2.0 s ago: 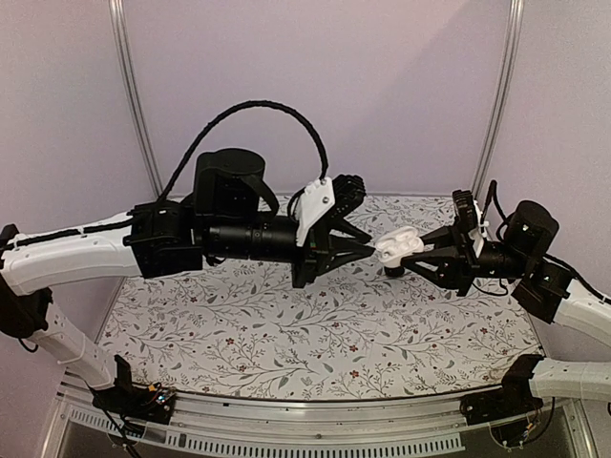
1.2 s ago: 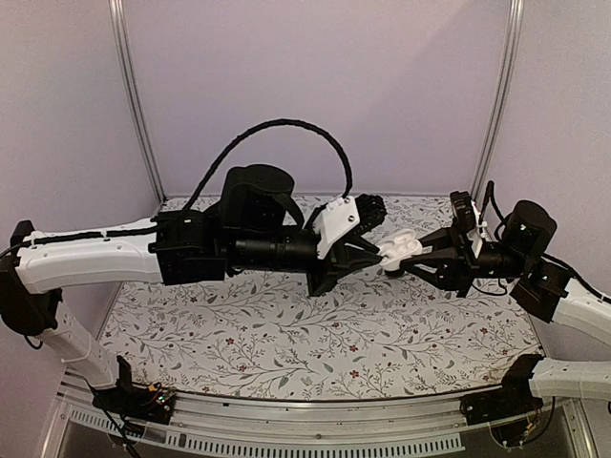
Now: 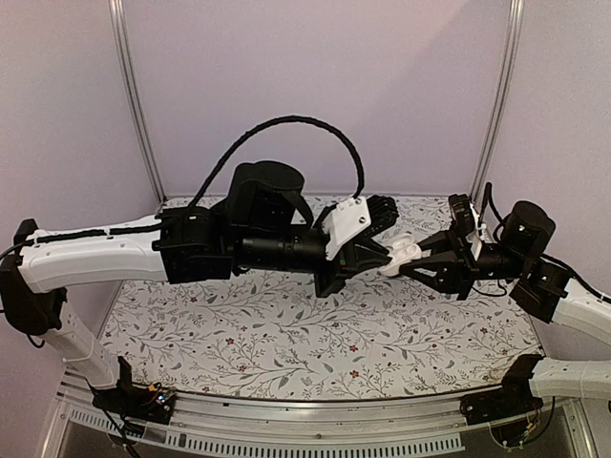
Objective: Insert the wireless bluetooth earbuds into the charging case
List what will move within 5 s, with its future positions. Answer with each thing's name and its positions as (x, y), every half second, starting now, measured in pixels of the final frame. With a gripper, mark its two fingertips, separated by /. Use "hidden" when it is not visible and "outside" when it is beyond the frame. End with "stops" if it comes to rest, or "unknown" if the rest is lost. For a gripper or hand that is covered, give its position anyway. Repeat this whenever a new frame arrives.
white wireless earbud: (390, 263) (392, 269) (390, 267) (385, 256) stops
robot's left gripper: (388, 257)/(389, 262) (392, 266)/(392, 266) (377, 260)/(379, 276) (319, 190)/(327, 204) (311, 251)/(318, 258) (312, 249)/(318, 254) (316, 255)/(322, 259) (319, 258)/(325, 263) (323, 260)/(328, 264) (328, 263)/(332, 266) (333, 268)/(333, 268)
robot's right gripper: (400, 267)/(398, 257) (402, 272)/(399, 261) (399, 270)/(397, 260) (397, 260)/(397, 251) (398, 253)/(399, 246) (399, 253)/(401, 246) (398, 255)/(400, 248) stops

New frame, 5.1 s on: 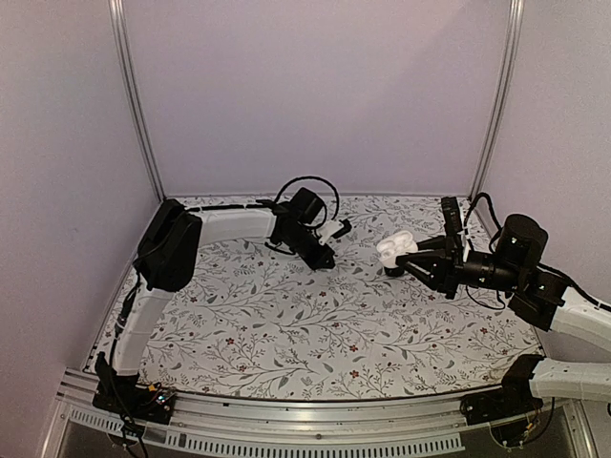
white earbud charging case: (397, 248) (395, 253) (392, 264) (391, 267) (391, 267) (392, 266) (392, 265) (390, 262) (385, 259) (380, 260) (377, 262)
white wireless earbud: (387, 256) (386, 261) (383, 273) (383, 277) (383, 277) (384, 276) (385, 275) (383, 272) (378, 268) (374, 268) (372, 270)
white wireless earbud: hidden (315, 226) (353, 242) (388, 255) (400, 260) (402, 260) (403, 259) (399, 256) (394, 255) (389, 256) (388, 257)
robot's left gripper: (332, 266)/(332, 267) (314, 227)/(314, 227) (340, 241)/(340, 242) (389, 262)/(389, 262) (396, 260)/(396, 261) (398, 261)/(398, 262) (399, 261)/(400, 266) (387, 232)/(390, 246) (375, 234)/(378, 244) (379, 249)/(379, 250) (383, 256)/(384, 259)
robot's right gripper: (398, 259)/(399, 252) (398, 264)/(398, 256) (398, 281)/(394, 271) (394, 279)/(391, 268) (393, 280)/(390, 270) (394, 278)/(391, 267) (395, 279)/(391, 268) (395, 275)/(392, 265) (388, 271)/(387, 262) (383, 272)/(382, 263) (381, 274)/(380, 265)

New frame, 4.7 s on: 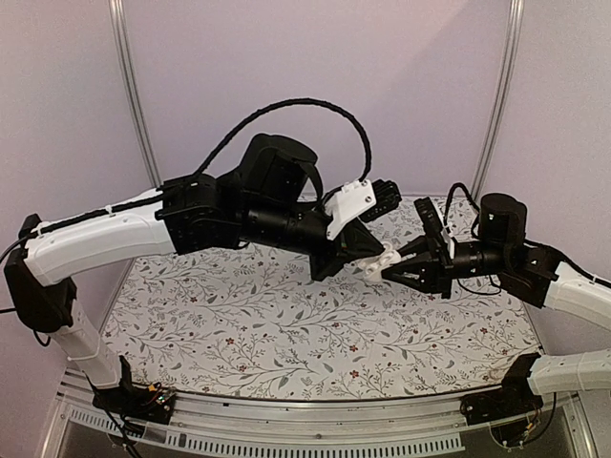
white earbud charging case: (378, 261) (377, 262) (377, 262) (377, 261) (381, 260) (386, 259) (388, 255) (388, 252) (387, 250) (384, 252) (379, 255)
white wireless earbud: (372, 269) (371, 270) (371, 270) (371, 269) (374, 268) (379, 267) (380, 264) (379, 260) (377, 257) (375, 258) hidden
white wireless earbud: (388, 257) (389, 258) (389, 257) (389, 257) (392, 256) (398, 254) (398, 250) (395, 249) (393, 248) (391, 249) hidden
robot's left gripper: (380, 250)/(381, 251) (384, 256)/(384, 256) (384, 253)/(385, 256) (382, 255)/(384, 259) (383, 257)/(383, 257) (393, 255)/(393, 255) (390, 247)/(392, 254) (365, 222)/(372, 248) (352, 237)/(359, 273) (376, 250)/(381, 286) (381, 249)/(386, 272)
robot's right gripper: (382, 273)/(381, 264) (381, 274)/(380, 265) (381, 273)/(380, 264) (380, 274)/(380, 265) (380, 273)/(380, 265) (389, 270)/(388, 261) (389, 267)/(388, 257) (389, 262)/(388, 252) (390, 261)/(388, 251) (386, 262)/(384, 253) (385, 259)/(383, 251)

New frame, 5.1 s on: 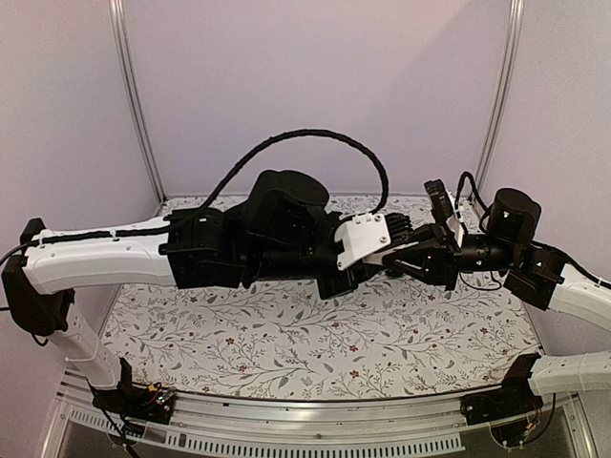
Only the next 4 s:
white earbud charging case: (378, 255) hidden (368, 261) hidden (361, 258) (346, 280) (342, 283) stops
robot's left gripper: (380, 247)/(386, 271) (368, 244)/(377, 280) (370, 238)/(380, 273) (369, 239)/(377, 260) (351, 251)/(358, 269) (338, 281)/(345, 292) (338, 279)/(346, 288) (328, 274)/(347, 296) (253, 199)/(282, 209)
robot's right gripper: (385, 257)/(383, 249) (383, 252)/(383, 245) (379, 250)/(379, 245) (375, 254)/(376, 250) (382, 251)/(393, 241) (401, 247)/(417, 242) (401, 250)/(417, 244) (400, 252)/(416, 245) (410, 232)/(427, 226)

